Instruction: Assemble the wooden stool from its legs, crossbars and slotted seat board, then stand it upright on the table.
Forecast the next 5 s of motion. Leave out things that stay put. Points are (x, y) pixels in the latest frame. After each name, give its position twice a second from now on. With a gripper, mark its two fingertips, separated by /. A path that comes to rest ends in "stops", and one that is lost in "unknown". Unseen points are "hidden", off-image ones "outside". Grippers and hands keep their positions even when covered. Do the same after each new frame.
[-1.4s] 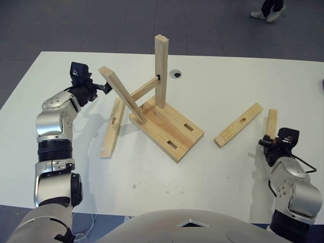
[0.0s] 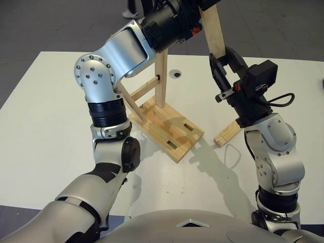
wooden stool seat with two legs attached: (156, 111) (156, 111) (158, 111) (166, 112) (174, 113) stops
short wooden crossbar with black tip: (213, 28) (216, 28) (212, 32) (164, 58) (116, 83) (104, 87) (101, 93) (100, 102) (100, 107) (100, 111) (98, 115)
slotted wooden leg: hidden hidden (112, 128) (112, 128) (112, 128) (112, 128) (112, 128) (112, 128) (111, 129) (109, 131) (106, 134)
left gripper: (205, 0)/(223, 0) (208, 0)/(224, 0) (204, 4)/(218, 4) (155, 36)/(166, 36) (105, 68)/(113, 67) (94, 73)/(101, 71) (92, 80)/(100, 79) (93, 90)/(100, 89) (92, 96)/(100, 94) (92, 100)/(100, 98) (91, 104)/(99, 102)
right gripper: (211, 54)/(226, 47) (212, 53)/(229, 45) (213, 55)/(233, 45) (218, 72)/(248, 61) (222, 88)/(262, 78) (222, 93)/(263, 84) (225, 96)/(267, 88) (230, 95)/(271, 87) (230, 94)/(272, 86) (230, 93)/(272, 84) (230, 91)/(273, 81)

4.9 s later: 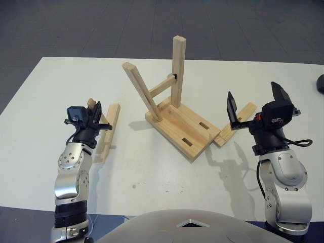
short wooden crossbar with black tip: (99, 114) (95, 117) (95, 119) (92, 113) (89, 106) (86, 100) stops
slotted wooden leg: (107, 133) (105, 135) (105, 135) (102, 129) (100, 124) (97, 118) stops
left gripper: (92, 103)/(100, 102) (87, 106)/(94, 104) (87, 108)/(94, 106) (65, 72)/(83, 71) (44, 36)/(72, 35) (23, 0)/(61, 0) (43, 30)/(64, 28) (61, 54)/(68, 52) (63, 56)/(70, 54) (54, 49)/(61, 46) (56, 48)/(63, 45)
right gripper: (229, 92)/(272, 82) (231, 90)/(274, 79) (234, 87)/(279, 75) (233, 87)/(277, 76) (232, 88)/(275, 77) (231, 89)/(273, 78) (232, 90)/(275, 80) (233, 90)/(275, 81) (232, 88)/(275, 79) (231, 89)/(273, 79) (229, 90)/(271, 80)

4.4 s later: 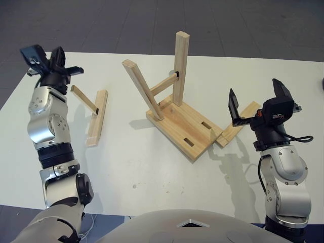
short wooden crossbar with black tip: (85, 100) (86, 100) (86, 100) (87, 100) (86, 100) (86, 100) (86, 100) (91, 98) (86, 99) (84, 47) hidden
slotted wooden leg: (97, 118) (97, 118) (98, 117) (98, 117) (98, 117) (98, 117) (98, 117) (98, 116) (98, 116) (92, 58) (95, 7)
left gripper: (54, 49)/(61, 47) (55, 48)/(63, 45) (57, 47)/(65, 44) (66, 52)/(73, 49) (35, 0)/(47, 0) (45, 13)/(59, 13) (72, 81)/(95, 89) (81, 108)/(106, 115) (88, 122)/(105, 125) (81, 63)/(99, 66) (83, 8)/(103, 9)
right gripper: (231, 89)/(273, 78) (229, 90)/(272, 80) (228, 92)/(270, 82) (228, 90)/(270, 80) (227, 90)/(268, 80) (230, 106)/(270, 100) (234, 119)/(274, 115) (235, 119)/(275, 115) (235, 116)/(275, 112) (246, 92)/(285, 91) (267, 43)/(299, 50)

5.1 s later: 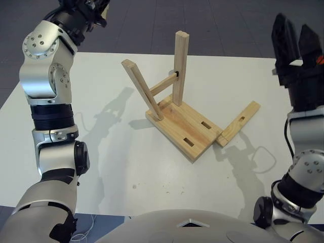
short wooden crossbar with black tip: hidden hidden (222, 5) (219, 8) (216, 35) (211, 98) (210, 114) (205, 120) (201, 118) (201, 114) (202, 109)
slotted wooden leg: (103, 3) (221, 6) (236, 23) (239, 25) (240, 43) (239, 85) (236, 95) (230, 100) (226, 101) (229, 102) (231, 102)
left gripper: (91, 0)/(110, 0) (209, 1)/(228, 20) (204, 32)/(216, 54) (206, 35)/(217, 57) (171, 26)/(188, 42) (81, 0)/(111, 0) (97, 0)/(125, 0) (114, 0)/(141, 0) (122, 0)/(146, 0) (124, 0)/(149, 0) (126, 0)/(152, 0)
right gripper: (280, 14)/(305, 25) (253, 0)/(278, 0) (296, 0)/(309, 0) (292, 0)/(301, 0) (279, 15)/(288, 14) (254, 52)/(268, 51) (241, 67)/(250, 64) (233, 75)/(241, 71) (230, 73)/(239, 70) (236, 73)/(245, 72) (241, 73)/(252, 73)

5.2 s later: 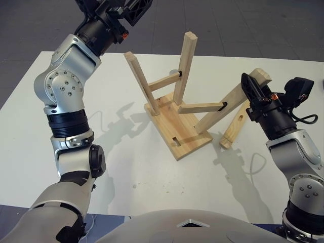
wooden stool seat with two legs attached: (172, 108) (172, 108) (172, 108) (173, 107) (174, 107) (175, 108) (175, 108) (176, 107) (172, 106) (164, 105) (164, 105)
short wooden crossbar with black tip: (202, 108) (201, 111) (199, 114) (196, 117) (195, 119) (204, 118) (204, 118) (204, 119) (191, 121) (156, 126) (156, 126)
slotted wooden leg: (232, 102) (230, 101) (228, 100) (224, 104) (223, 105) (229, 101) (230, 102) (230, 103) (220, 109) (191, 125) (191, 125)
left gripper: (127, 0)/(153, 0) (129, 0)/(155, 0) (131, 0)/(157, 0) (132, 0)/(158, 0) (133, 0)/(159, 0) (131, 1)/(157, 0) (129, 2)/(155, 0) (118, 1)/(145, 0) (98, 0)/(126, 0) (105, 0)/(132, 0) (107, 0)/(134, 0)
right gripper: (243, 73)/(255, 74) (238, 73)/(249, 73) (233, 73)/(242, 71) (228, 79)/(237, 78) (229, 74)/(240, 74) (267, 27)/(278, 28) (277, 16)/(286, 16) (253, 50)/(261, 51) (252, 76)/(260, 78) (220, 104)/(238, 103) (218, 127)/(242, 127)

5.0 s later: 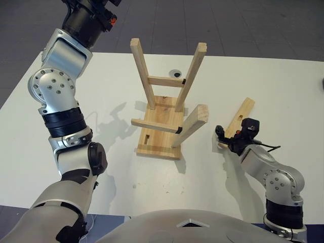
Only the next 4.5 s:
wooden stool seat with two legs attached: (164, 105) (164, 105) (164, 105) (164, 105) (164, 105) (164, 105) (164, 105) (164, 105) (164, 106) (173, 97)
short wooden crossbar with black tip: (156, 126) (156, 126) (156, 126) (156, 126) (156, 126) (156, 126) (156, 126) (156, 126) (155, 125) (163, 111)
slotted wooden leg: (191, 125) (191, 125) (191, 125) (191, 125) (191, 125) (191, 125) (191, 125) (191, 125) (190, 125) (195, 117)
slotted wooden leg: (236, 123) (243, 123) (272, 43) (233, 26) (210, 29) (206, 28) (184, 12) (165, 1) (165, 3) (151, 10)
left gripper: (107, 0)/(134, 0) (110, 0)/(136, 0) (133, 0)/(161, 0) (166, 0)/(190, 0) (181, 0)/(200, 0) (179, 0)/(194, 0) (154, 0)/(170, 0) (124, 0)/(139, 0) stops
right gripper: (218, 127)/(242, 127) (236, 131)/(252, 132) (261, 63)/(284, 61) (225, 53)/(249, 45) (205, 59)/(227, 47) (207, 61)/(230, 48) (210, 74)/(228, 59) (187, 130)/(195, 105) (187, 122)/(193, 105) (195, 110)/(206, 98)

